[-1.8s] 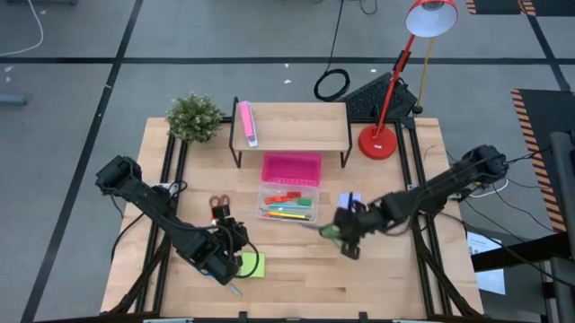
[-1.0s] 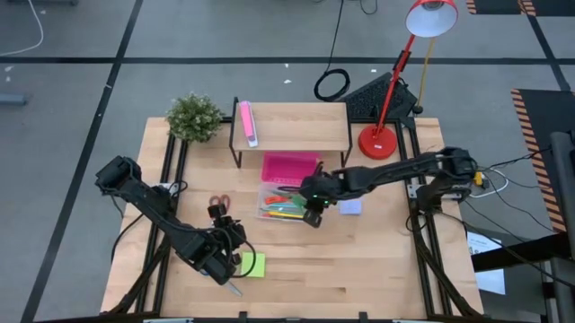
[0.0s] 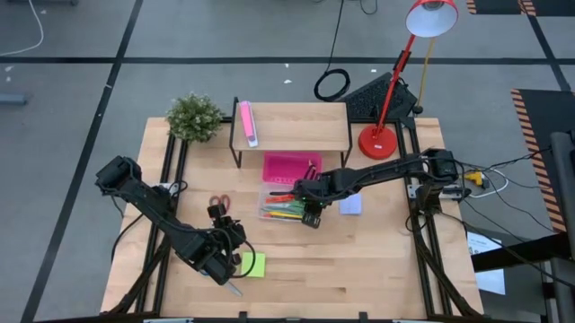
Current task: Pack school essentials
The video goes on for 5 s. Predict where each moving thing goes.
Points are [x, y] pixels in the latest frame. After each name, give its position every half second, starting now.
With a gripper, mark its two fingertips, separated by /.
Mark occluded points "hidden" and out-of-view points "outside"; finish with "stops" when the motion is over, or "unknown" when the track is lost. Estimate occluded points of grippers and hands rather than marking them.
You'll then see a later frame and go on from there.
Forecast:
robot's left gripper: [240, 220]/[242, 229] [238, 222]/[241, 231] [224, 215]/[229, 222] [218, 205]/[228, 211] [210, 201]/[223, 207] [214, 202]/[226, 208] [218, 204]/[225, 207] [218, 202]/[227, 206] [222, 202]/[226, 205] [223, 203]/[228, 206] [237, 200]/[241, 203]
robot's right gripper: [307, 208]/[309, 202] [305, 211]/[306, 204] [326, 230]/[326, 222] [339, 227]/[338, 218] stops

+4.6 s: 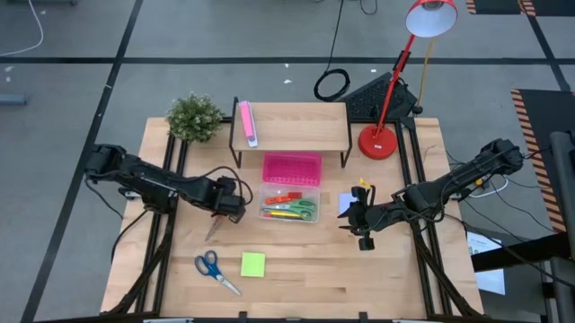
red-handled scissors: [222, 214] [227, 213] [229, 211] [232, 209] [229, 213] [227, 211] [241, 202] [265, 196] [296, 195] stops
robot's left gripper: [224, 201]/[229, 204] [237, 199]/[241, 203] [234, 212]/[236, 217] [240, 203]/[242, 213] [240, 202]/[242, 210] [241, 207]/[241, 208] [246, 204]/[246, 205] [270, 197]/[270, 198] [299, 202]/[299, 203] [301, 215]/[300, 216] [301, 211]/[301, 212]
robot's right gripper: [339, 227]/[338, 218] [340, 227]/[339, 219] [337, 228]/[336, 220] [337, 228]/[336, 220] [337, 228]/[336, 220] [337, 228]/[336, 220] [333, 226]/[333, 217] [329, 216]/[330, 208] [305, 219]/[304, 208] [292, 217]/[292, 197] [289, 207]/[289, 202]

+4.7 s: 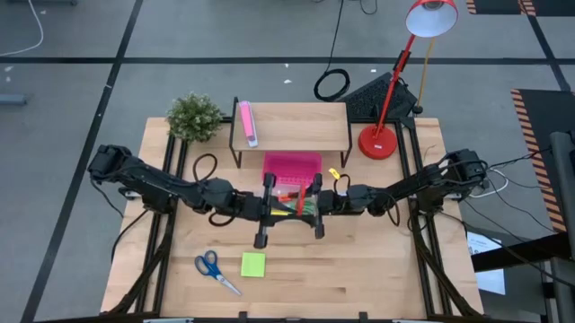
red-handled scissors: [301, 199] [294, 197] [286, 195] [286, 191] [289, 188] [287, 190] [287, 193] [286, 195] [285, 197] stops
robot's left gripper: [300, 215]/[300, 216] [302, 208]/[302, 210] [284, 198]/[284, 210] [251, 190]/[252, 202] [249, 184]/[252, 195] [264, 182]/[267, 195] [278, 183]/[279, 194] [280, 193]/[279, 194] [279, 198]/[279, 199] [275, 191]/[274, 202] [275, 197]/[274, 204]
robot's right gripper: [289, 214]/[289, 197] [289, 206]/[289, 204] [291, 206]/[291, 204] [298, 199]/[298, 199] [305, 196]/[305, 196] [301, 192]/[301, 192] [300, 194]/[300, 194] [302, 201]/[303, 193] [316, 211]/[318, 198] stops

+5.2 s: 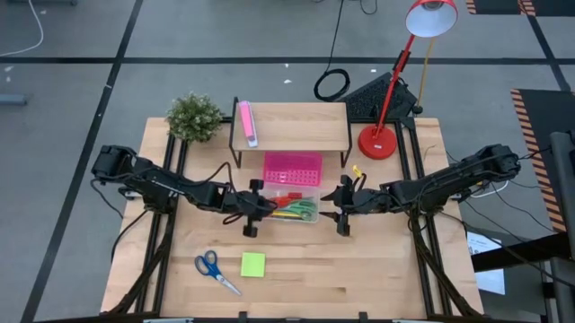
robot's left gripper: [274, 208]/[273, 212] [273, 206]/[273, 206] [273, 206]/[273, 210] [275, 201]/[278, 208] [272, 202]/[278, 209] [274, 205]/[280, 212] [277, 207]/[278, 209] [278, 204]/[278, 204] [272, 196]/[273, 196] [272, 200]/[272, 200] [273, 204]/[273, 204]

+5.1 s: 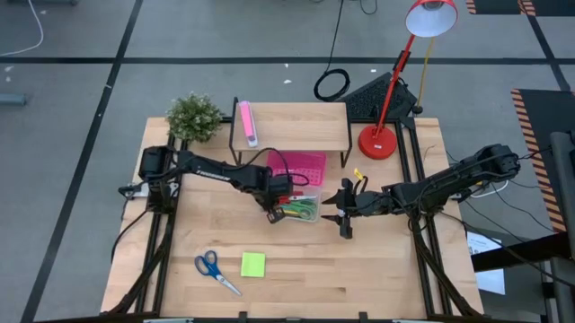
blue-handled scissors: [215, 271] [215, 271] [215, 271] [215, 271] [215, 271] [215, 271] [215, 271] [215, 271] [215, 271] [217, 271] [224, 279]
robot's left gripper: [272, 203]/[273, 203] [272, 195]/[272, 195] [269, 209]/[269, 209] [243, 258]/[243, 260] [210, 267]/[207, 279] [200, 263]/[194, 274] [210, 265]/[203, 275] [210, 259]/[204, 269] [207, 261]/[204, 266] [208, 263]/[205, 267] [212, 271]/[209, 276]
robot's right gripper: [321, 215]/[322, 203] [321, 215]/[322, 203] [322, 219]/[322, 207] [324, 223]/[324, 211] [325, 227]/[325, 215] [325, 226]/[325, 214] [325, 226]/[325, 214] [325, 227]/[324, 214] [325, 227]/[324, 214] [324, 226]/[323, 214] [317, 216]/[318, 204]

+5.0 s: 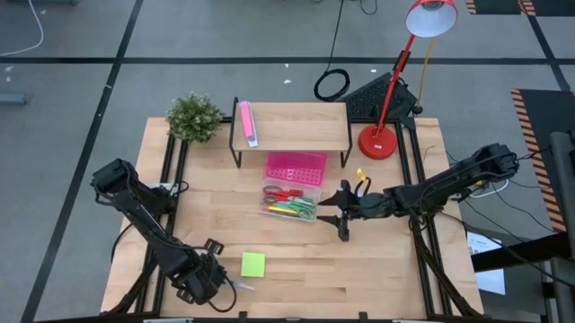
blue-handled scissors: [224, 279] [249, 261] [270, 216] [284, 194] [289, 191] [289, 191] [289, 193] [294, 177] [311, 183] [313, 193] [311, 207]
robot's left gripper: [212, 271]/[209, 276] [238, 253]/[236, 259] [261, 210]/[260, 215] [276, 193]/[275, 198] [278, 182]/[277, 187] [282, 186]/[282, 192] [282, 188]/[281, 193] [284, 173]/[284, 178] [305, 182]/[306, 188] [314, 191]/[314, 198] [312, 206]/[310, 213]
robot's right gripper: [317, 216]/[318, 204] [314, 220]/[315, 208] [328, 214]/[329, 201] [332, 202]/[334, 189] [323, 190]/[326, 178] [316, 192]/[319, 180] [320, 192]/[323, 180] [319, 187]/[323, 176] [324, 196]/[326, 182] [323, 200]/[325, 185] [319, 204]/[319, 189]

